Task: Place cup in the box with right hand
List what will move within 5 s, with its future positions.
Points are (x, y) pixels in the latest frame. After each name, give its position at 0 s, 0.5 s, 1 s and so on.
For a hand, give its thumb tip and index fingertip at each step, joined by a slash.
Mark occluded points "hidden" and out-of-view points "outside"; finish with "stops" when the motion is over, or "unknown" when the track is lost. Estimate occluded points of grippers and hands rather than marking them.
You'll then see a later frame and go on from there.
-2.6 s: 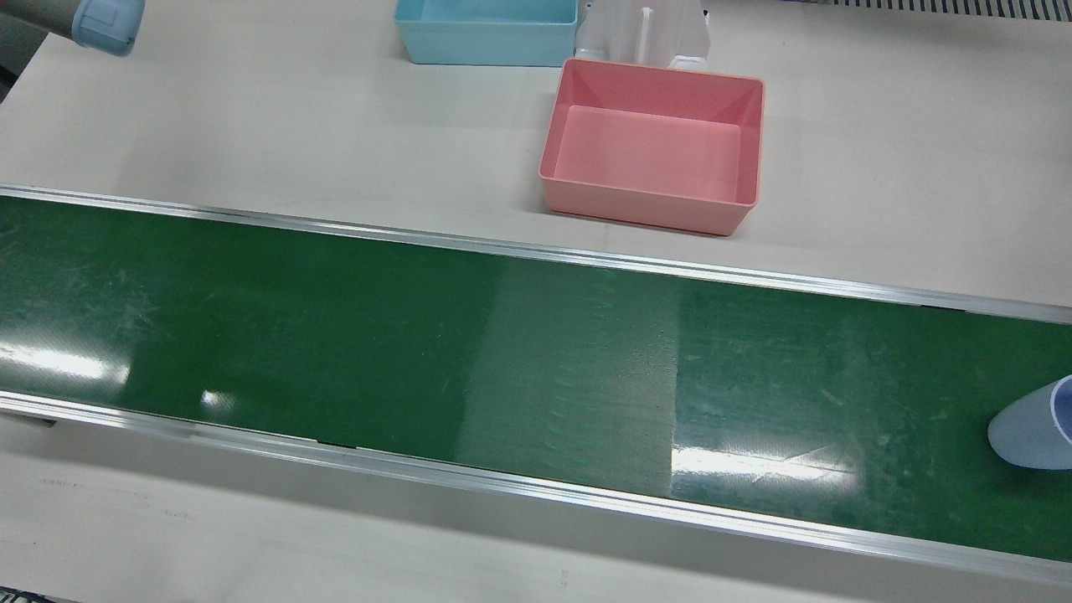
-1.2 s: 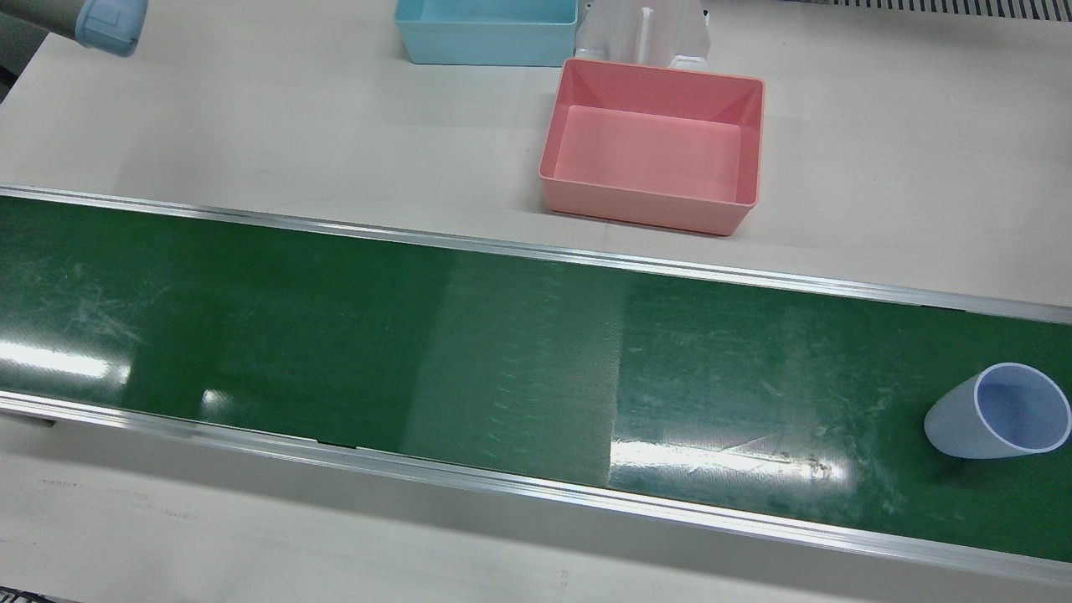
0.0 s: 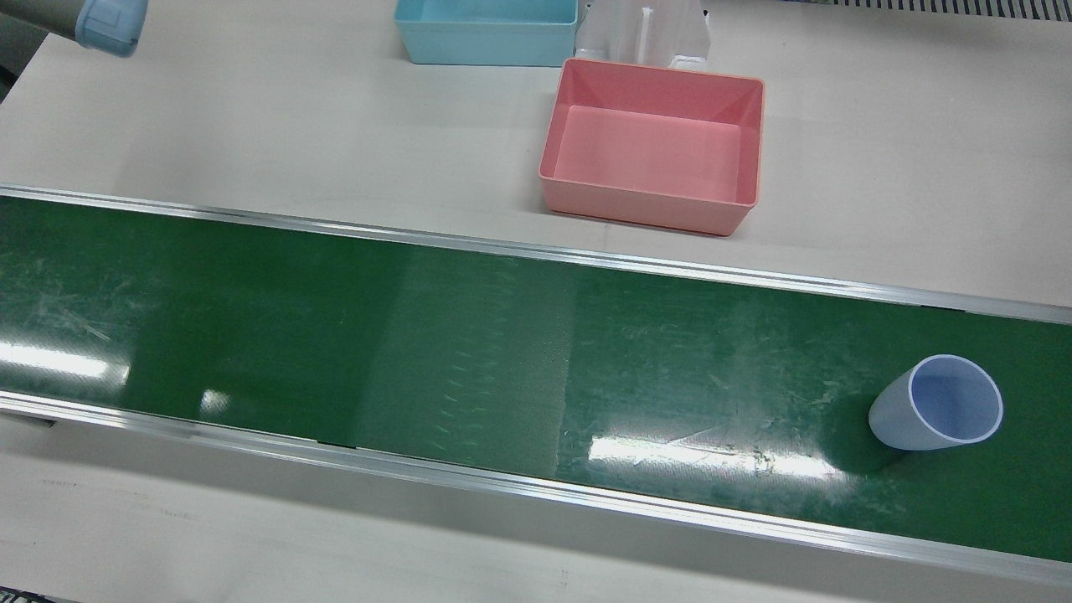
light blue plastic cup: (936, 402) (911, 398) (887, 395) (863, 392) (839, 389) (815, 385) (791, 381) (766, 378) (742, 375) (717, 372) (692, 368)

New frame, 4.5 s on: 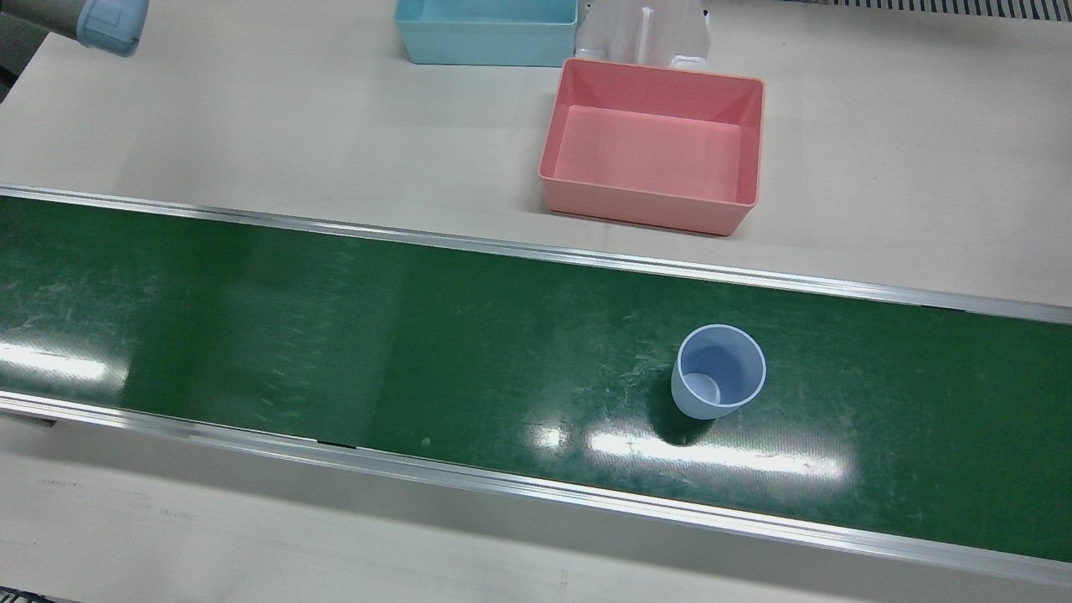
light blue plastic cup: (719, 372) (694, 368) (669, 365) (645, 362) (621, 358) (597, 355) (572, 352) (548, 349) (525, 346) (501, 343) (478, 340)
robot hand: outside outside outside outside (59, 245)/(0, 410) (118, 235)/(40, 405) (198, 236)/(113, 401) (254, 249)/(182, 403) (300, 251)/(233, 403) (341, 247)/(277, 401) (378, 245)/(315, 400)

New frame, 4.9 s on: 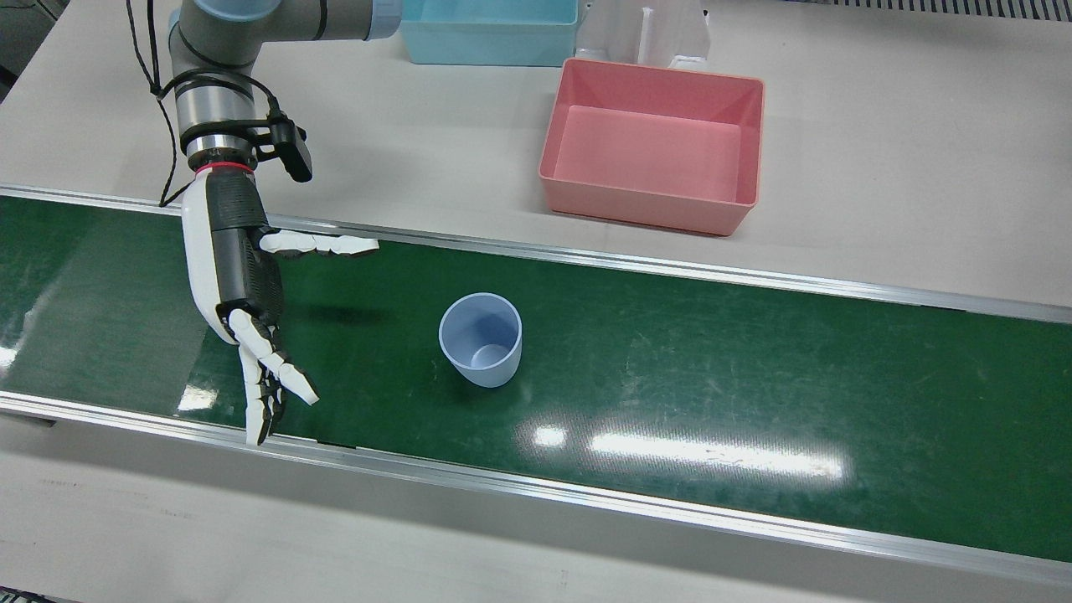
light blue plastic cup: (481, 340) (457, 337) (435, 334) (413, 331) (392, 328) (371, 325) (351, 322) (339, 315) (338, 303) (336, 291) (393, 241)
robot hand: (377, 245)/(315, 400) (382, 246)/(319, 397) (389, 247)/(327, 395) (396, 248)/(336, 393) (397, 250)/(338, 393) (398, 251)/(340, 392) (401, 250)/(342, 391) (400, 254)/(348, 382) (394, 265)/(358, 361) (388, 275)/(369, 340) (426, 226)/(438, 279)

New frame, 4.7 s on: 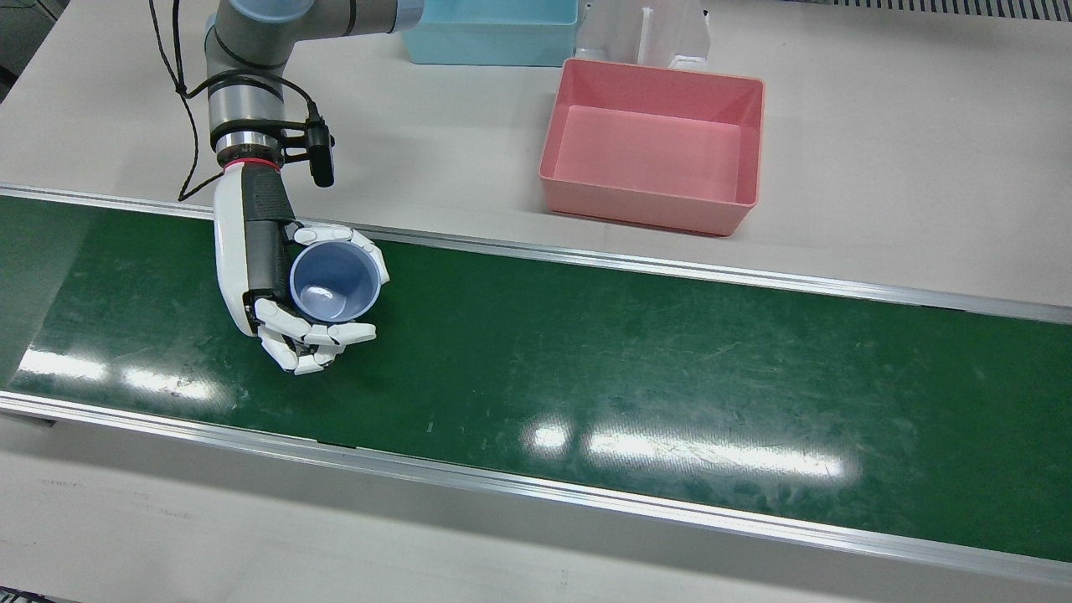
light blue plastic cup: (335, 286) (434, 210) (533, 133) (565, 115) (589, 105) (599, 105) (605, 110) (610, 116) (613, 124) (603, 136) (595, 146)
robot hand: (385, 280)/(373, 332) (455, 188)/(484, 241) (525, 96)/(594, 151) (554, 78)/(621, 128) (577, 69)/(638, 114) (596, 63)/(648, 127) (613, 58)/(657, 148) (618, 43)/(662, 157) (606, 13)/(662, 147) (472, 54)/(467, 214) (353, 90)/(295, 273)

